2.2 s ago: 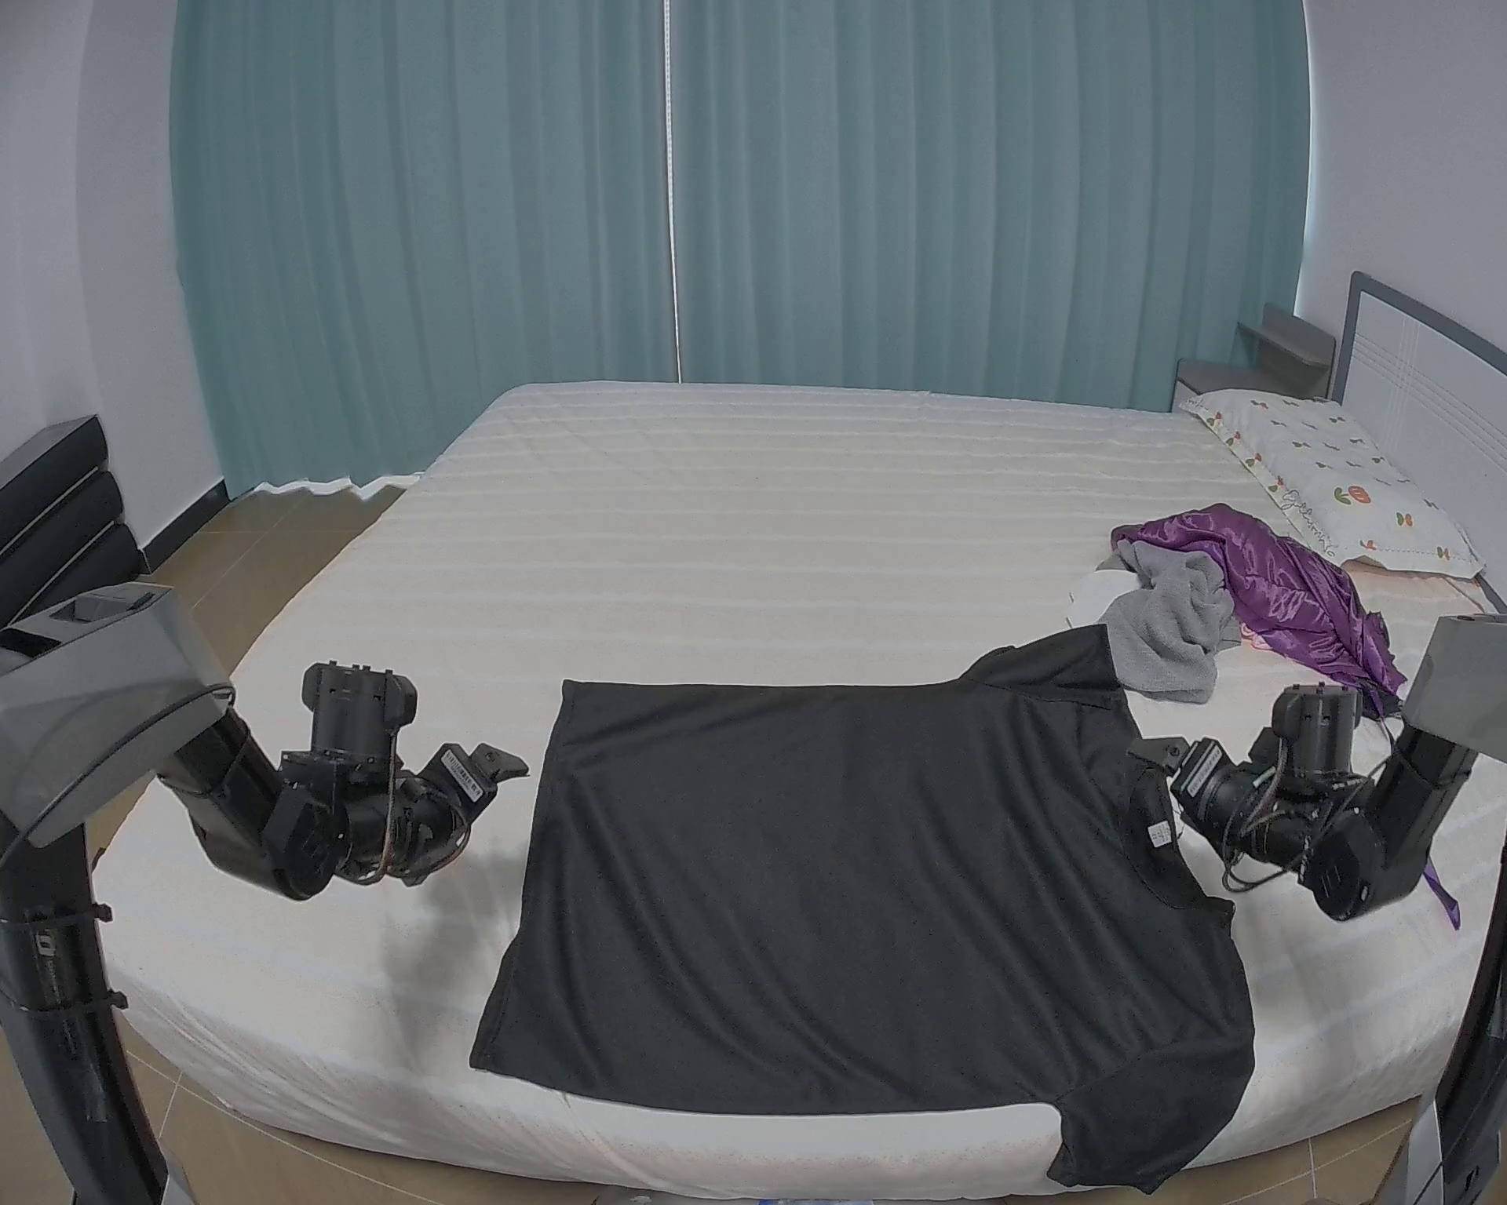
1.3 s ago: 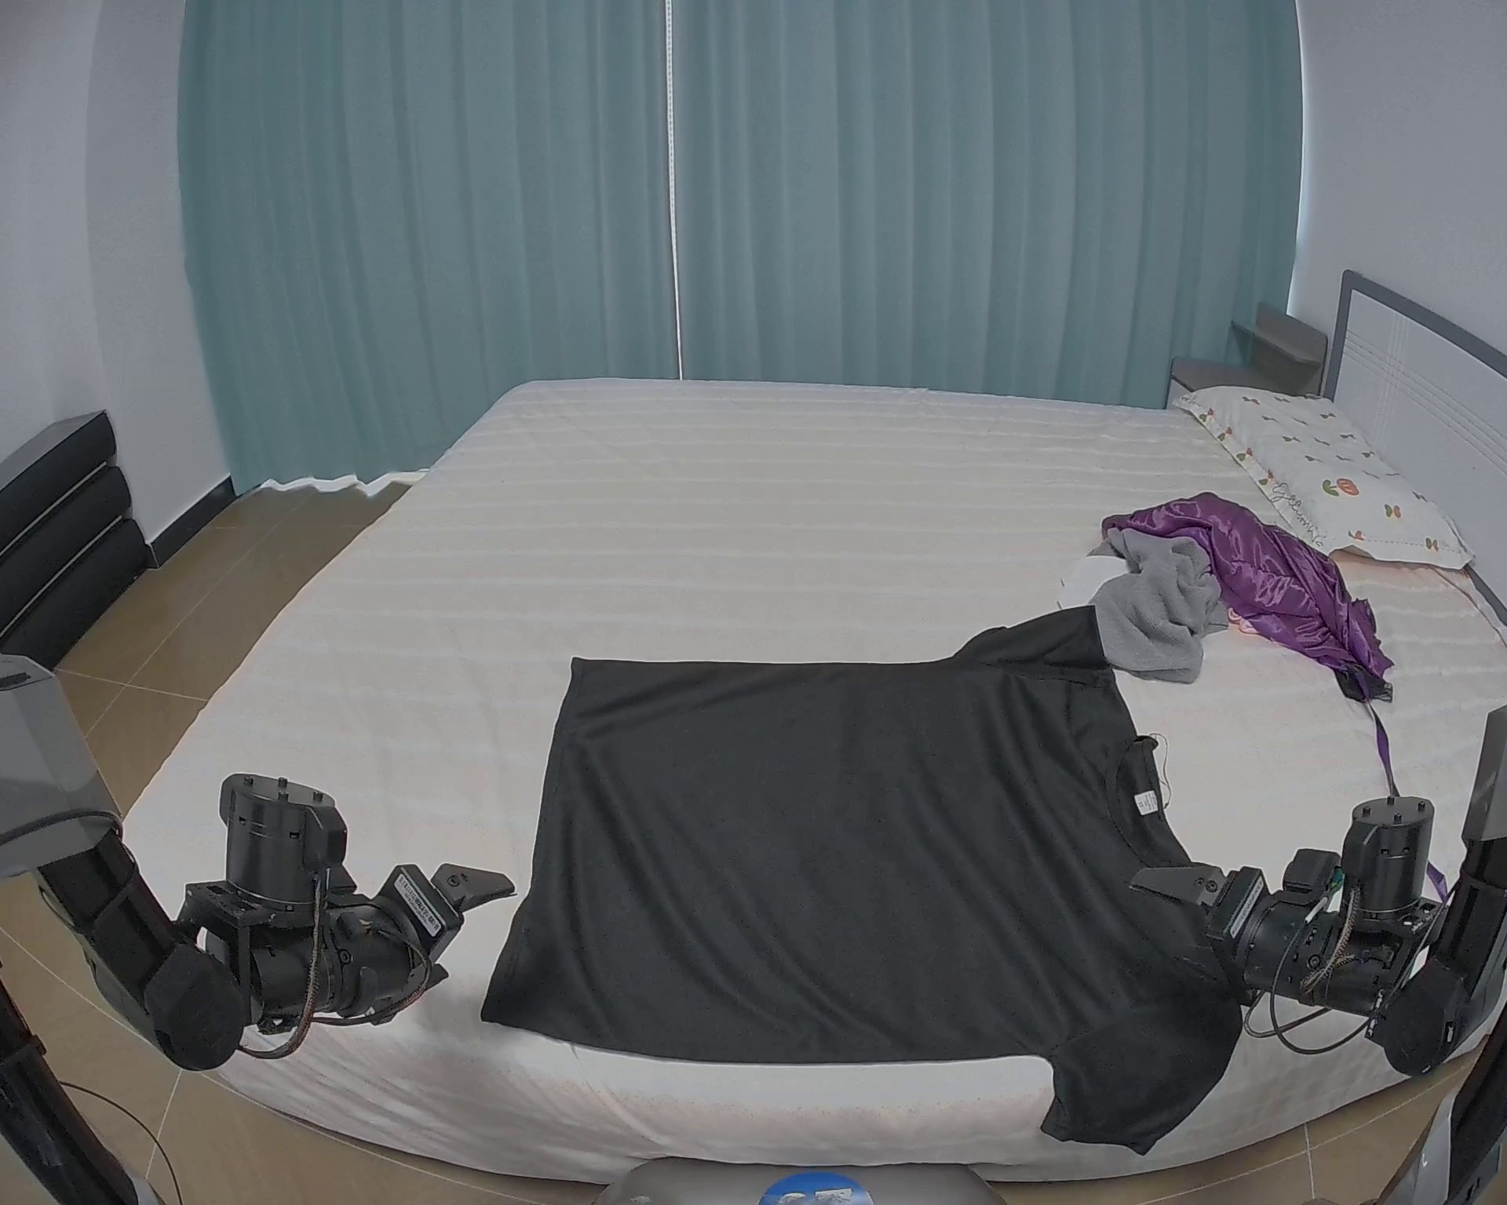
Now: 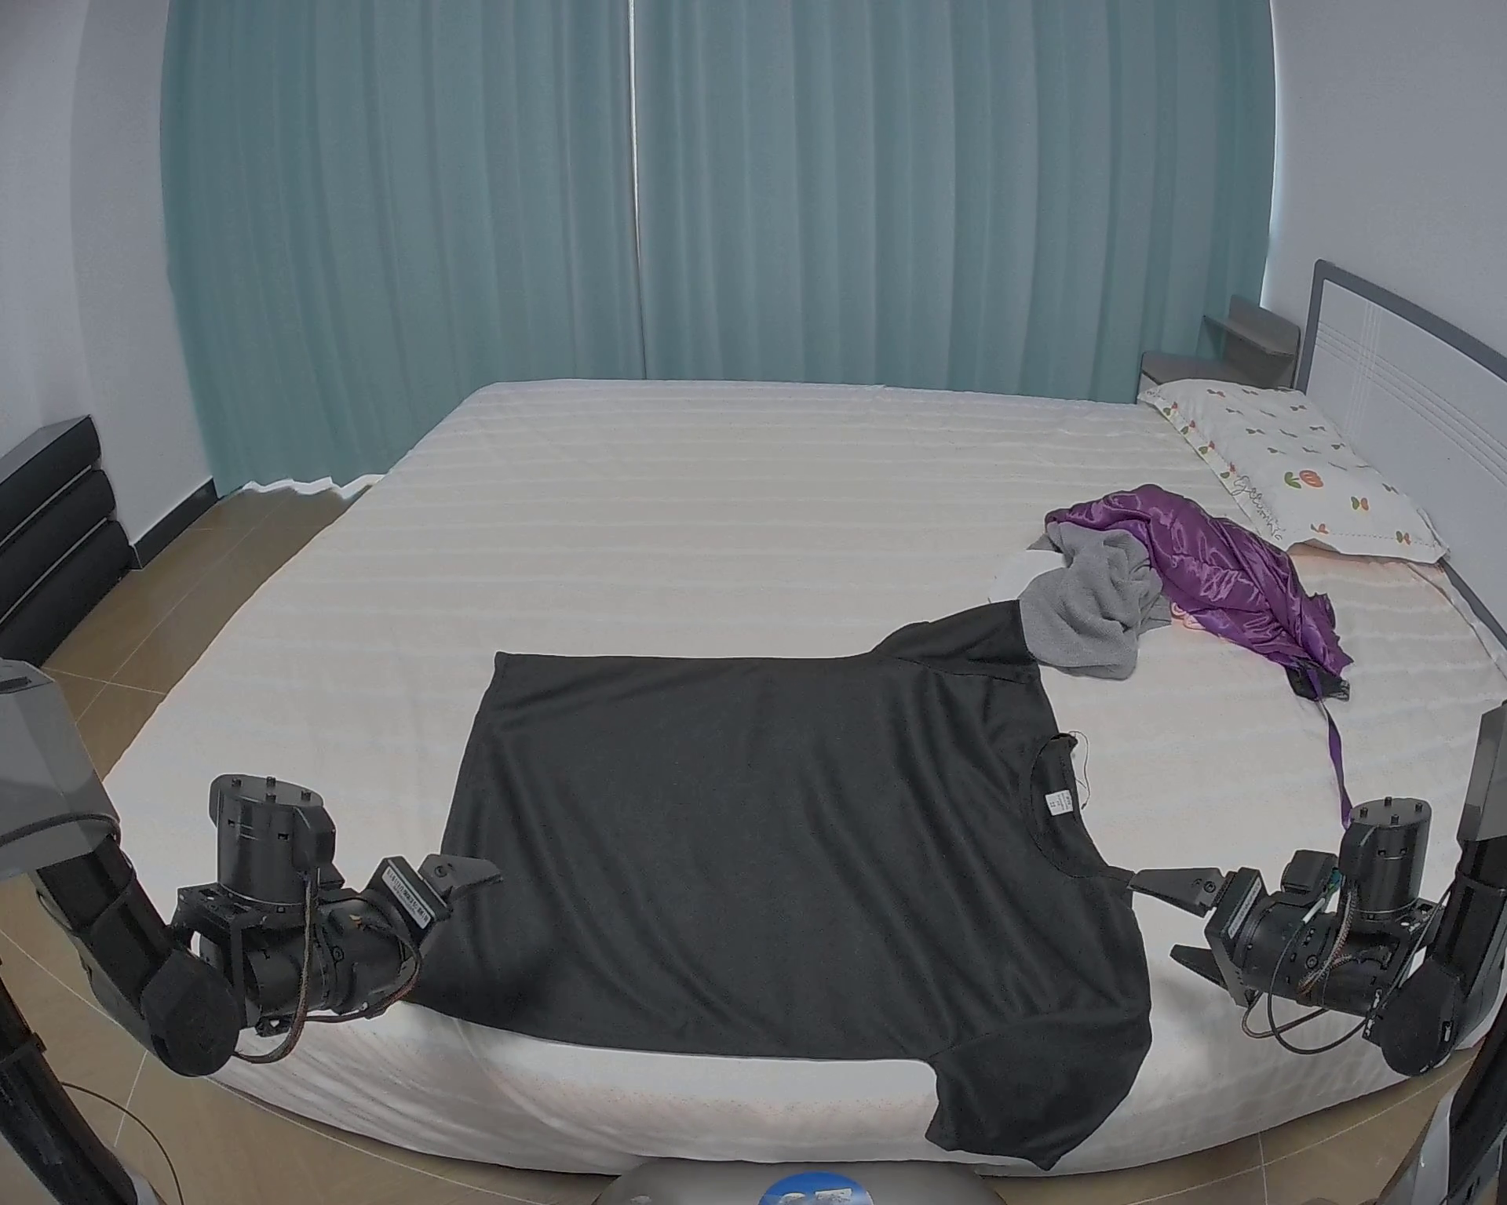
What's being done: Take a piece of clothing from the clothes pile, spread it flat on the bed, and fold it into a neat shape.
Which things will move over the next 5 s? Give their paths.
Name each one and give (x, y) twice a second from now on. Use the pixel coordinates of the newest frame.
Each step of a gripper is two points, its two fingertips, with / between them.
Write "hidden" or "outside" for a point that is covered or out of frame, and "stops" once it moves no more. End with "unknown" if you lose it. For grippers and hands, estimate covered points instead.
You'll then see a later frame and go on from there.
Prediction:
robot's left gripper: (429, 954)/(490, 870) (377, 1009)/(442, 936) (382, 1008)/(443, 937) (385, 1002)/(429, 949) (379, 1003)/(382, 999) (380, 1018)/(384, 1015) (367, 1038)/(432, 980) (373, 1006)/(434, 946) (387, 999)/(452, 945) (399, 992)/(438, 961) (393, 982)/(397, 979)

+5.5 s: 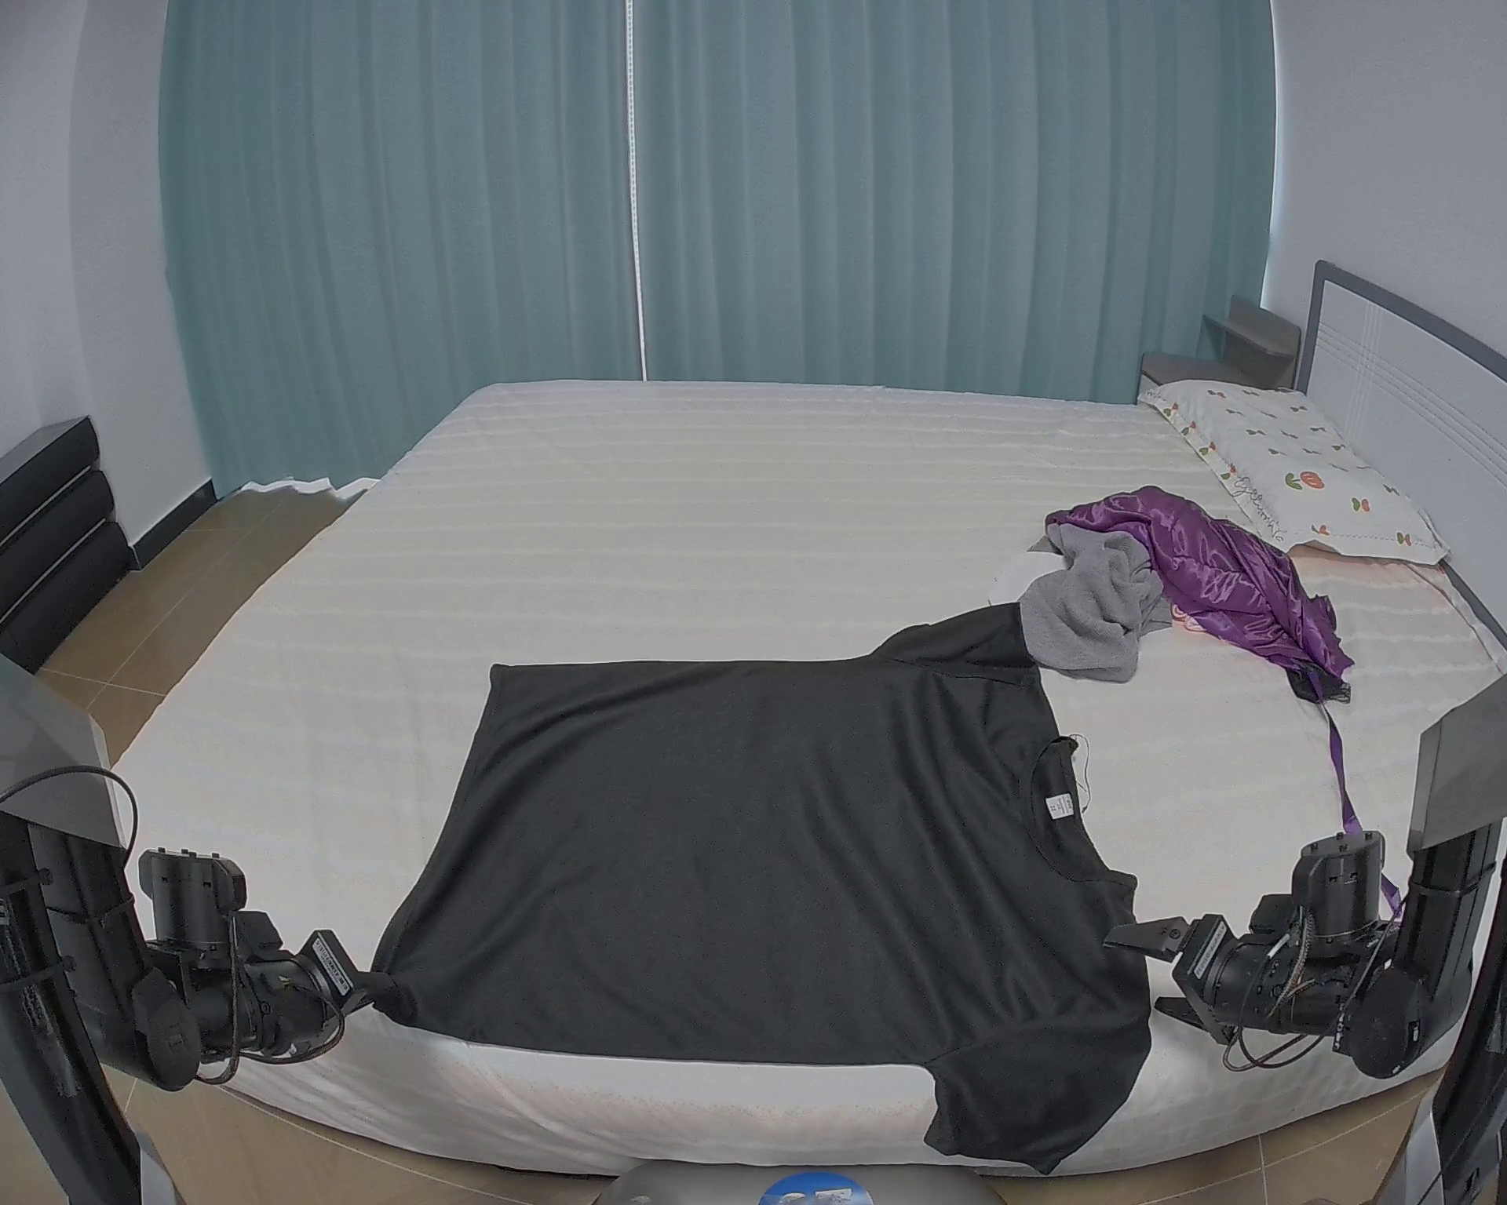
black t-shirt: (796, 868) (795, 868) (792, 864) (789, 861) (789, 861) (789, 861) (789, 861) (790, 861) (794, 864) (798, 882) (802, 908)
robot's left gripper: (387, 984)/(390, 981) (385, 986)/(388, 983) (385, 987)/(388, 984) (385, 987)/(388, 984) (385, 987)/(388, 984) (385, 987)/(388, 984) (385, 987)/(388, 984) (385, 987)/(388, 983) (382, 982)/(384, 978) (370, 991)/(373, 988) (357, 1052)/(361, 1050)
robot's right gripper: (1113, 939)/(1161, 1002) (1128, 943)/(1135, 951) (1125, 875)/(1128, 878) (1093, 832)/(1141, 884) (1103, 937)/(1155, 970) (1058, 1002)/(1116, 1024) (1064, 1005)/(1123, 1027) (1106, 1010)/(1114, 1013) (1127, 1039)/(1130, 1040) (1160, 1081)/(1163, 1081) (1182, 1102)/(1185, 1102)

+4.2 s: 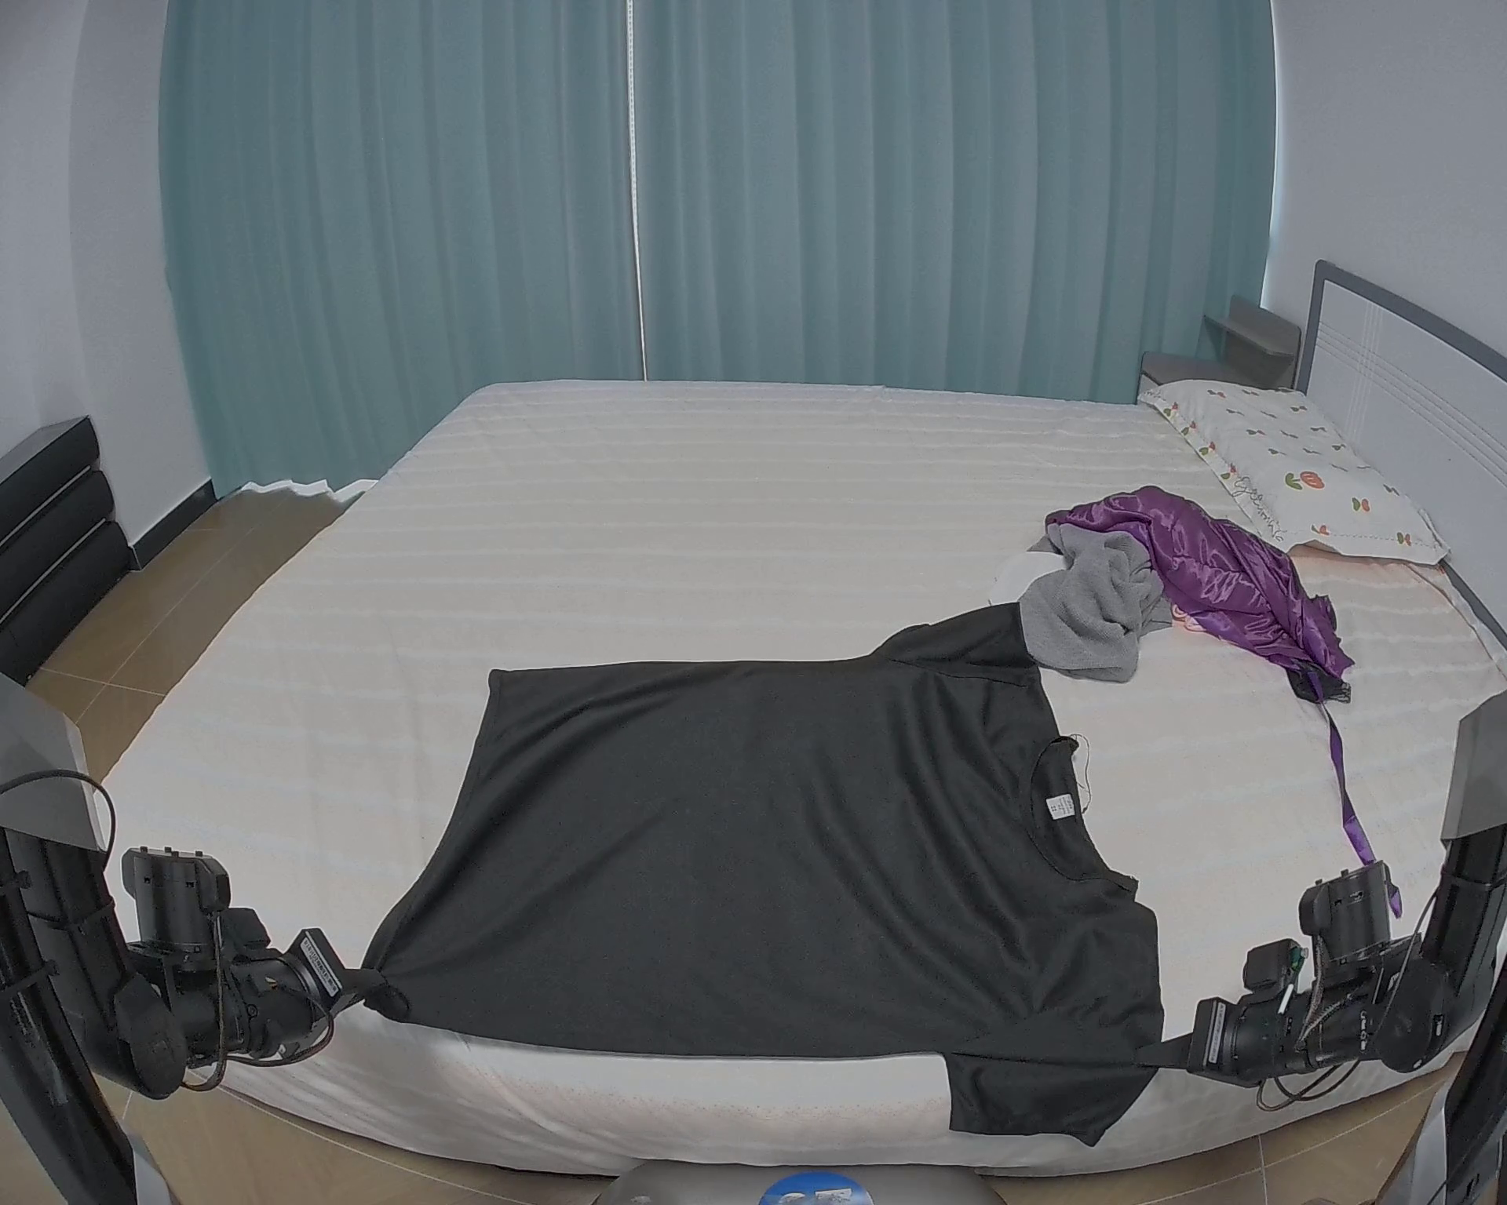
black t-shirt: (796, 866) (800, 892) (803, 918) (803, 940) (803, 944) (804, 929) (808, 890) stops
robot's left gripper: (377, 981)/(380, 977) (367, 1019)/(371, 1016) (341, 1060)/(346, 1059) (328, 1079)/(333, 1078) (318, 1098)/(322, 1097) (304, 1009)/(309, 1007) (310, 958)/(315, 956) (327, 940)/(331, 938) (356, 919)/(360, 917) (383, 906)/(388, 903) (381, 917)/(438, 879)
robot's right gripper: (1140, 1056)/(1143, 1057) (1171, 1089)/(1175, 1090) (1190, 1112)/(1194, 1112) (1209, 1129)/(1212, 1129) (1217, 1142)/(1220, 1142) (1228, 1066)/(1231, 1066) (1230, 978)/(1233, 979) (1214, 932)/(1217, 932) (1187, 894)/(1190, 895) (1149, 881)/(1153, 882) (1106, 874)/(1155, 898)

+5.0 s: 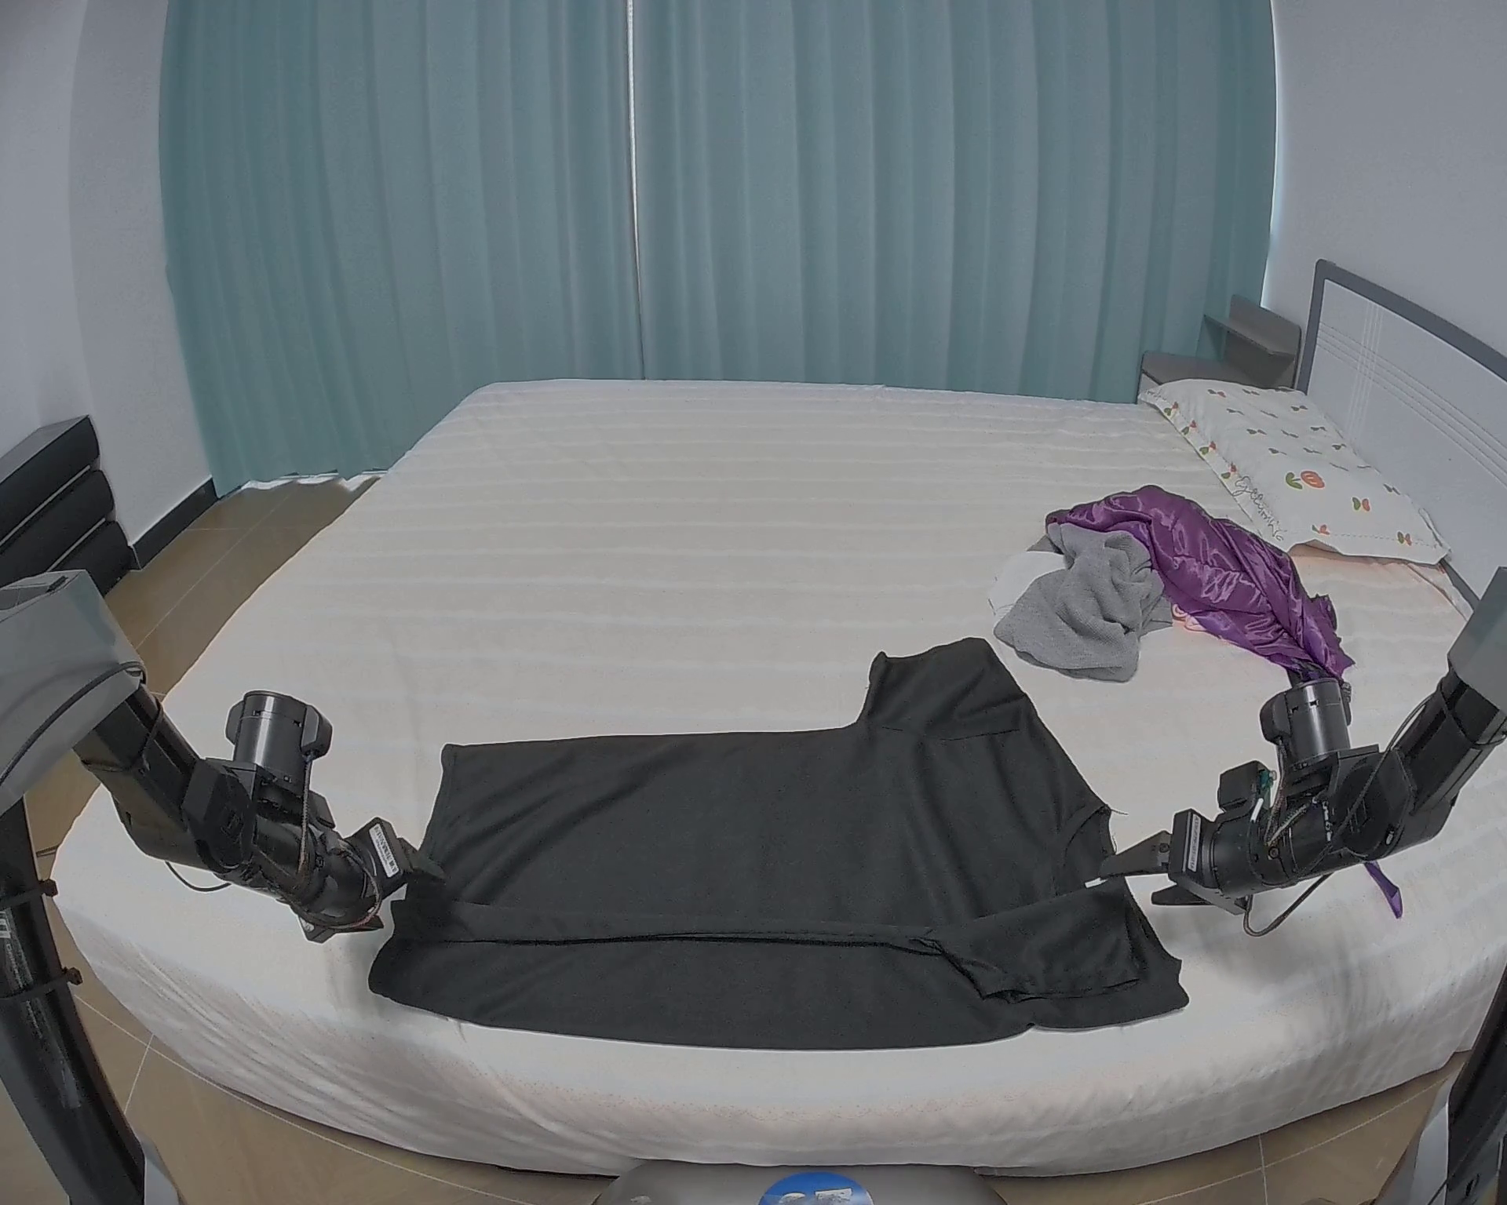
black t-shirt: (798, 885) (798, 885) (798, 885) (794, 885) (774, 900) (765, 918) stops
robot's left gripper: (381, 917)/(438, 879) (353, 912)/(425, 845) (413, 933)/(486, 853) (427, 945)/(499, 862) (429, 921)/(494, 832) (420, 976)/(498, 904) (414, 980)/(493, 914) (405, 898)/(470, 820) (388, 884)/(450, 802) (363, 893)/(431, 820) (359, 889)/(428, 823)
robot's right gripper: (1106, 874)/(1155, 898) (1112, 858)/(1169, 903) (1123, 861)/(1165, 930) (1122, 873)/(1164, 942) (1122, 876)/(1164, 944) (1121, 881)/(1163, 949) stops

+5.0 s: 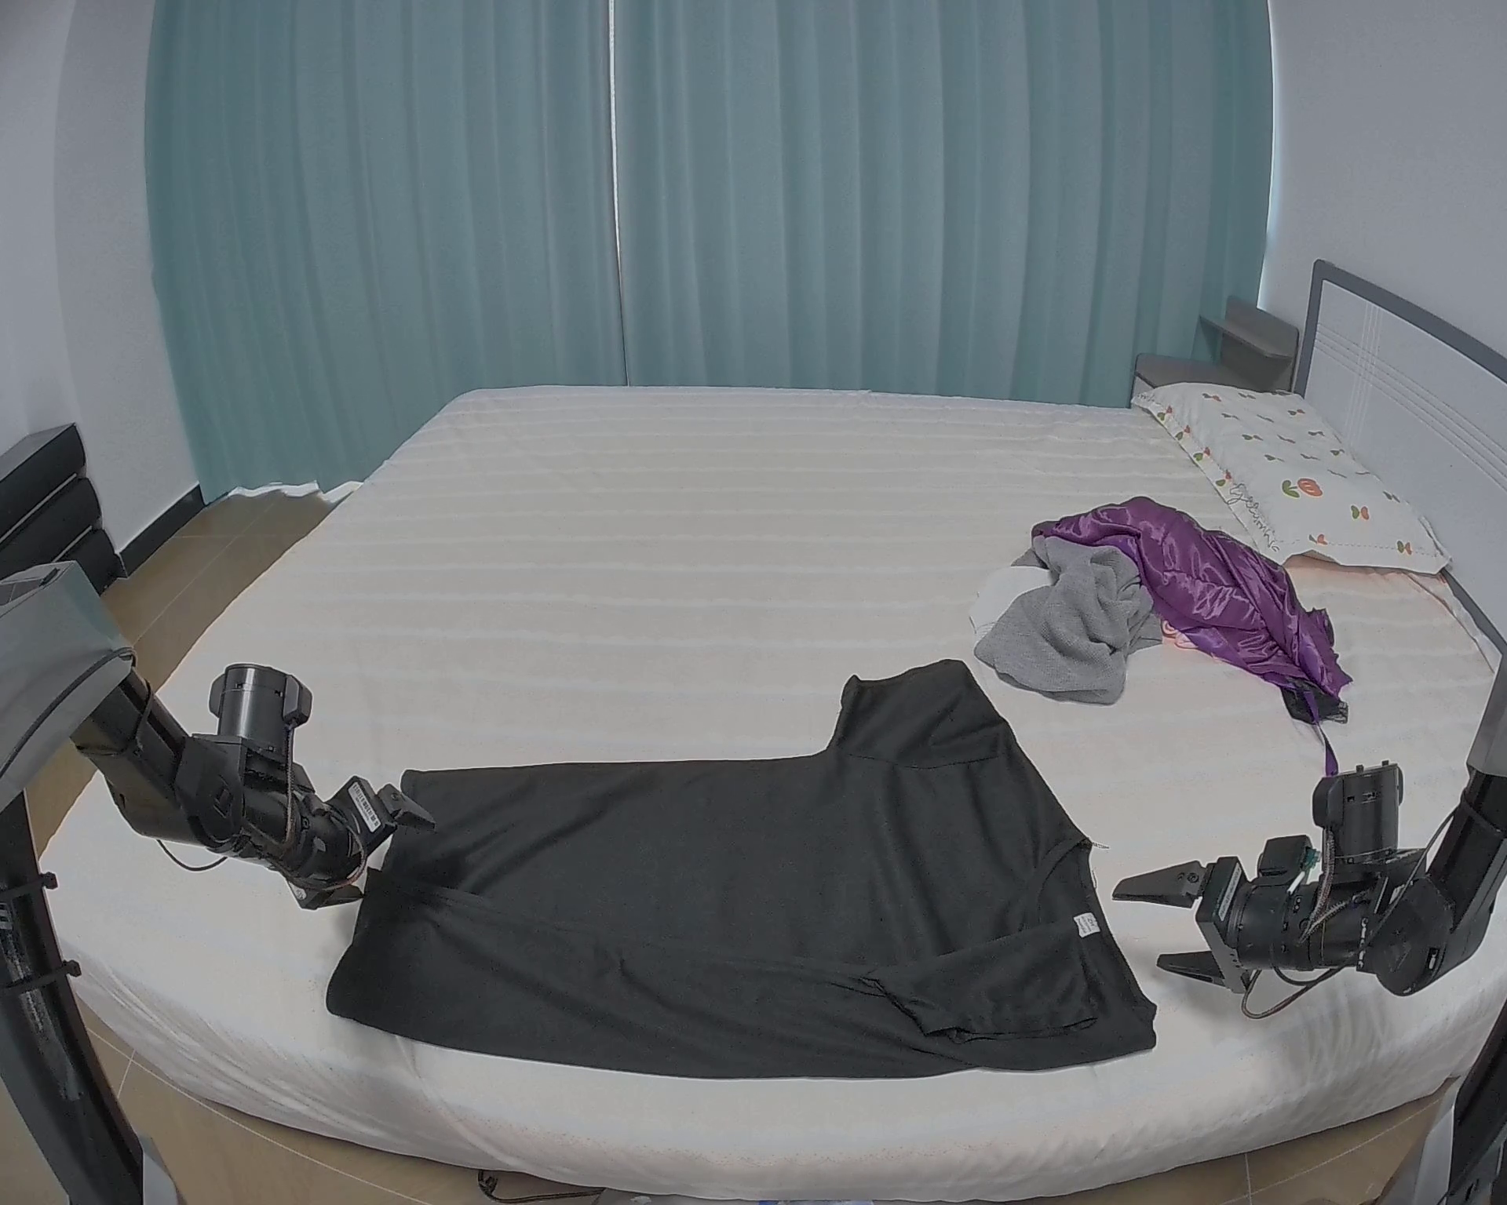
robot's left gripper: (359, 889)/(428, 823) (367, 865)/(433, 820) (366, 862)/(424, 849) (379, 871)/(429, 857) (391, 876)/(394, 875) (382, 868)/(397, 862) (377, 799)/(429, 757) (404, 800)/(460, 763) (416, 756)/(420, 753) (408, 728)/(412, 725) (388, 749)/(433, 708)
robot's right gripper: (1118, 893)/(1161, 960) (1114, 883)/(1157, 945) (1108, 896)/(1151, 957) (1104, 900)/(1147, 960) (1103, 894)/(1146, 953) (1087, 897)/(1131, 953) (1085, 914)/(1130, 969) stops

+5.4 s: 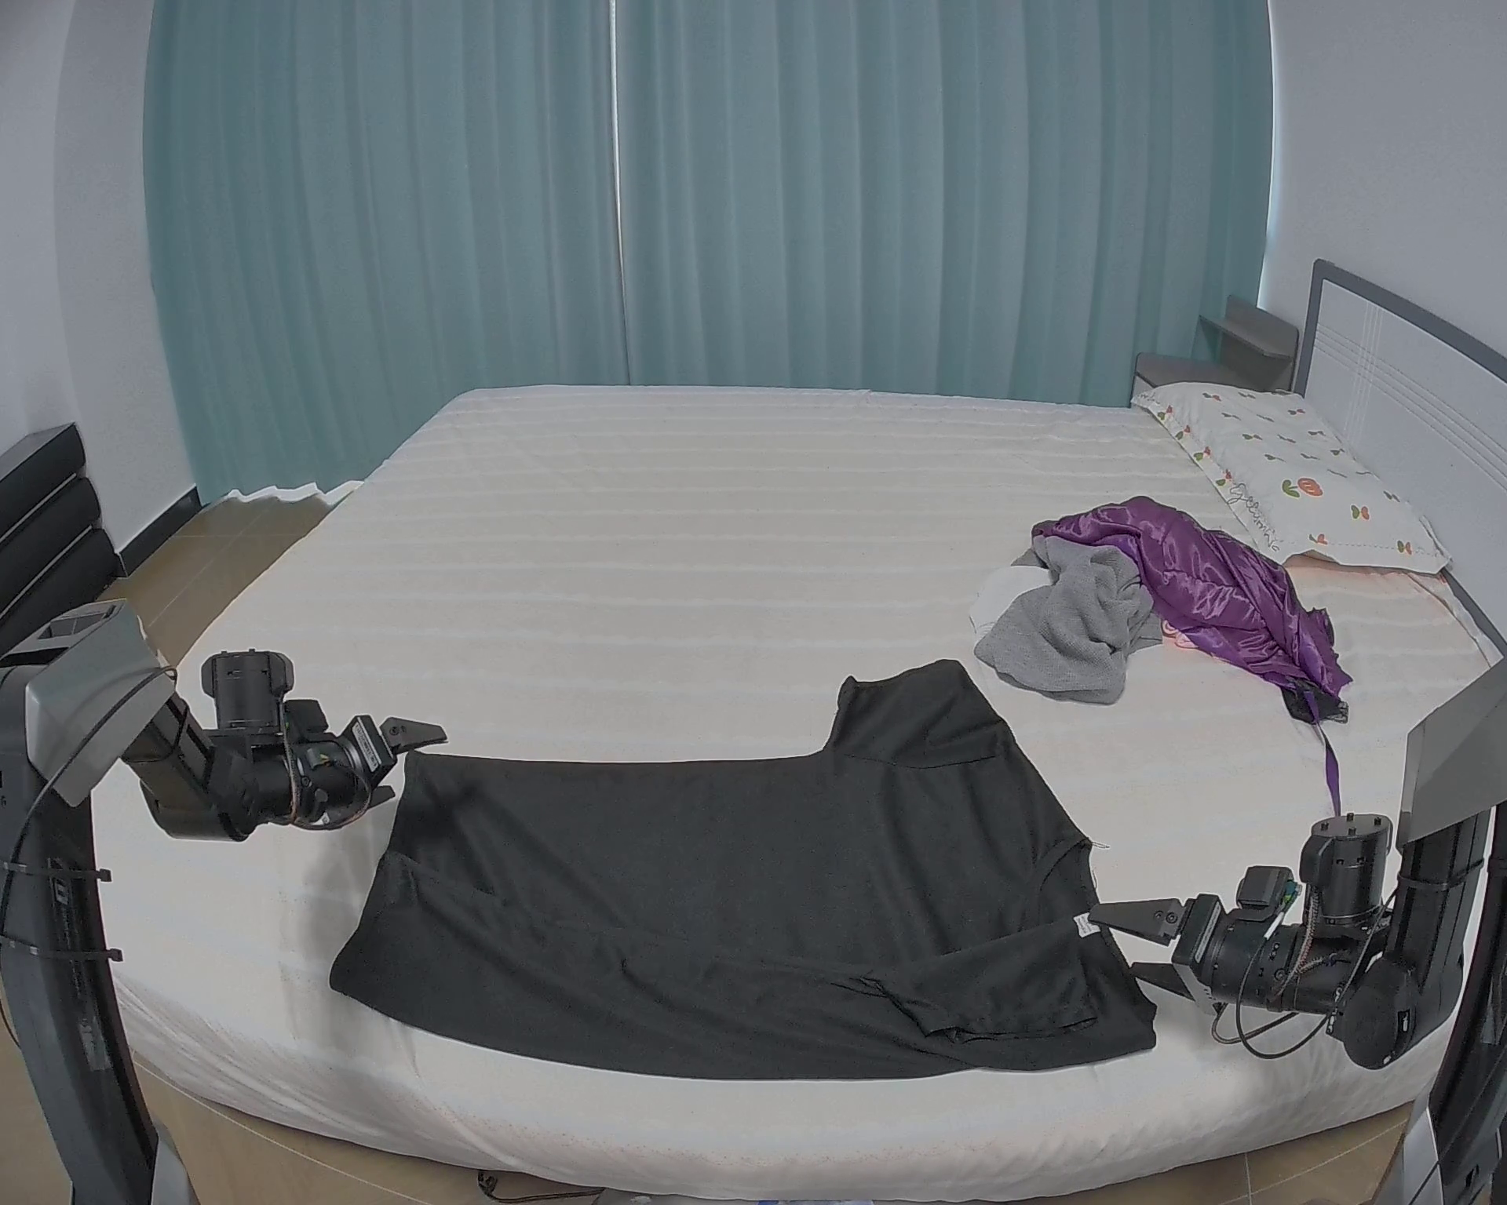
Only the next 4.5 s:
robot's left gripper: (389, 788)/(439, 734) (396, 831)/(453, 810) (395, 821)/(449, 799) (397, 843)/(451, 822) (409, 840)/(412, 839) (388, 841)/(391, 840) (373, 838)/(376, 837) (365, 842)/(367, 840) stops
robot's right gripper: (1094, 915)/(1135, 967) (1094, 916)/(1134, 968) (1089, 924)/(1131, 974) (1089, 926)/(1131, 977) (1091, 925)/(1132, 976) (1091, 926)/(1132, 978) (1092, 911)/(1133, 962) (1051, 876)/(1095, 923) (1026, 886)/(1075, 924) (1065, 922)/(1068, 924)

